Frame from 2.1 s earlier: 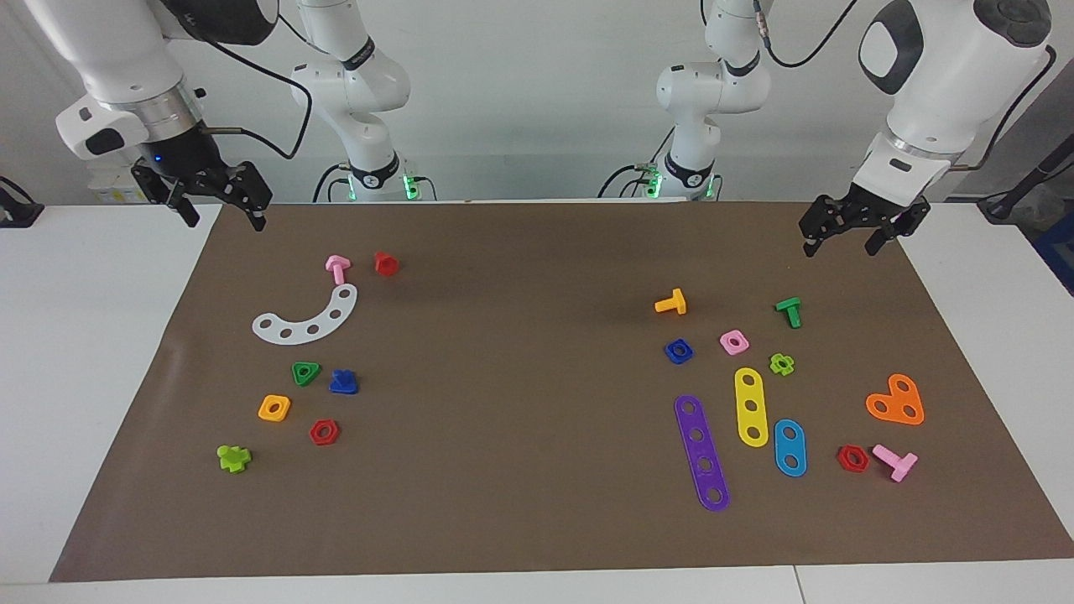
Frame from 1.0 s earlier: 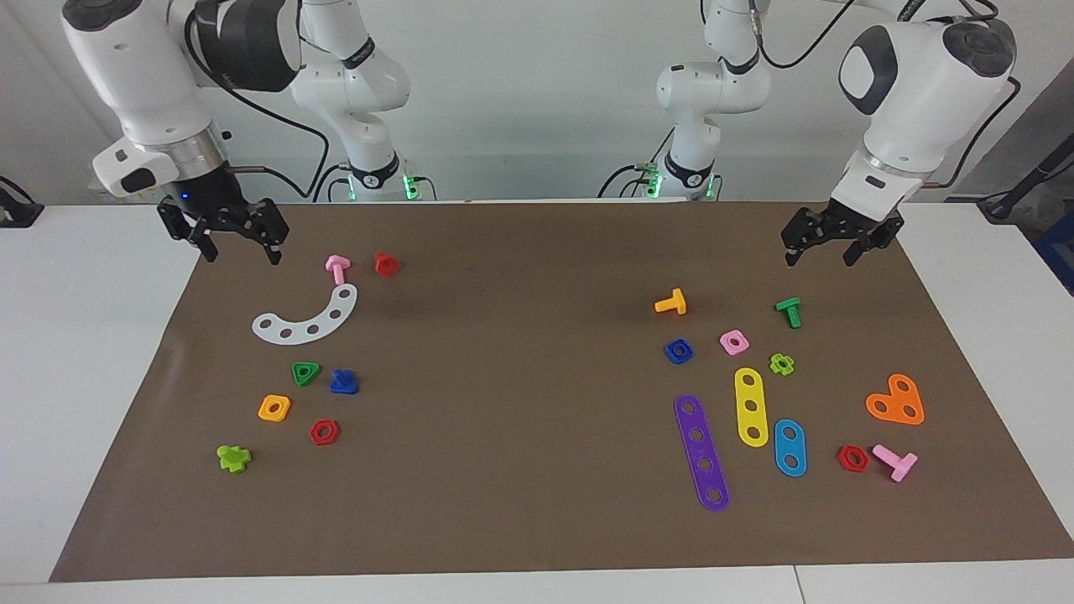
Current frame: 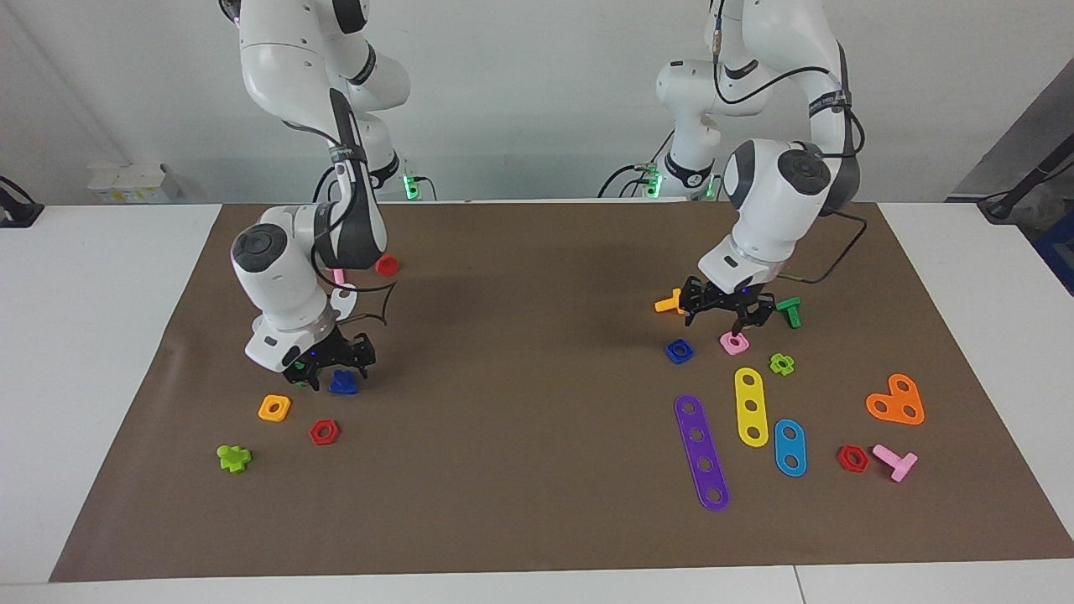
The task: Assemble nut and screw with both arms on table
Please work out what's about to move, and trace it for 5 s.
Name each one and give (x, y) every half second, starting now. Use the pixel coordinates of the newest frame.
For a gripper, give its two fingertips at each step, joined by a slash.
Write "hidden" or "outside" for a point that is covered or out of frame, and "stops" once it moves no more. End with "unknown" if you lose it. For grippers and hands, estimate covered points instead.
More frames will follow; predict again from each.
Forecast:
blue triangular-head screw: (344, 383) (344, 383) (344, 383) (344, 383) (397, 359) (503, 343) (562, 350) (583, 364) (584, 367) stops
blue square nut: (678, 351) (678, 351) (678, 351) (678, 351) (678, 351) (678, 351) (684, 348) (693, 344) (695, 346) (678, 346) (621, 351)
robot's left gripper: (690, 323)/(735, 332) (673, 328)/(709, 344) (662, 331)/(697, 352) (663, 335)/(696, 358) (667, 338)/(695, 358) (671, 343)/(690, 356) (671, 343)/(690, 356) (684, 337)/(705, 347) (685, 339)/(707, 344) (667, 341)/(690, 341) (596, 346)/(619, 343)
robot's right gripper: (317, 387)/(363, 376) (331, 386)/(354, 379) (331, 385)/(352, 379) (337, 384)/(347, 381) (357, 355)/(368, 353) (519, 342)/(529, 341) (568, 346)/(577, 344) (580, 363)/(589, 361) (580, 368)/(590, 365) (549, 370)/(596, 361) (391, 334)/(448, 334)

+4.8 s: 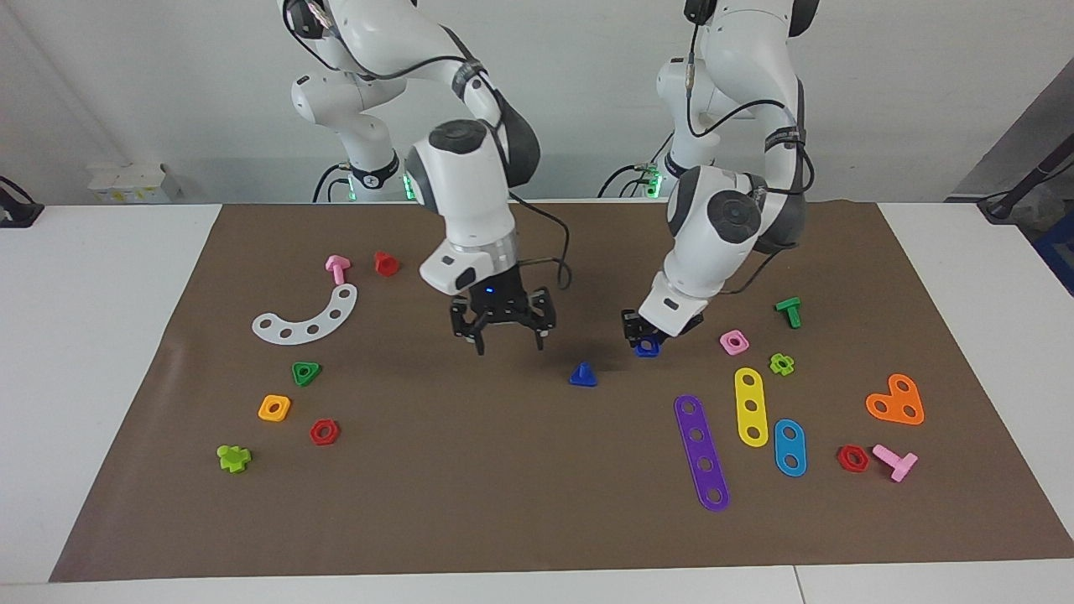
blue square nut: (646, 346) (593, 356) (582, 362) (584, 367) stops
robot's left gripper: (633, 343)/(656, 341) (573, 355)/(596, 350) (569, 359)/(591, 354) (572, 367)/(594, 362) (575, 366)/(597, 361) (575, 367)/(597, 362) (576, 370)/(597, 365) (571, 373)/(607, 364) (589, 361)/(633, 349) (738, 323)/(788, 314) (800, 276)/(853, 271)
robot's right gripper: (482, 352)/(537, 347) (303, 312)/(361, 315) (223, 242)/(281, 245) (220, 225)/(279, 228) stops

